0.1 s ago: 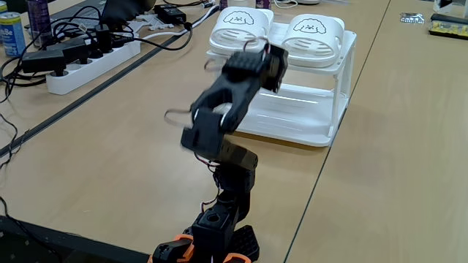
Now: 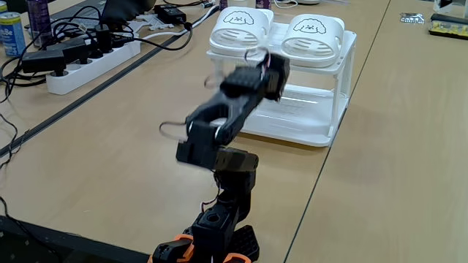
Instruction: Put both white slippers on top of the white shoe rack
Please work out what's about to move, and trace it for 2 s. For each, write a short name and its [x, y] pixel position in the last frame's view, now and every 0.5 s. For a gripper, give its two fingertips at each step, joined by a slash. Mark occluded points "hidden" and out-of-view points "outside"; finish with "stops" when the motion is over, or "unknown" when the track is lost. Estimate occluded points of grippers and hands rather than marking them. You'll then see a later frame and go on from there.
gripper: [289, 69]/[289, 70] [273, 18]/[273, 18] [224, 24]/[225, 24] [213, 48]/[213, 47] [213, 48]/[213, 47]

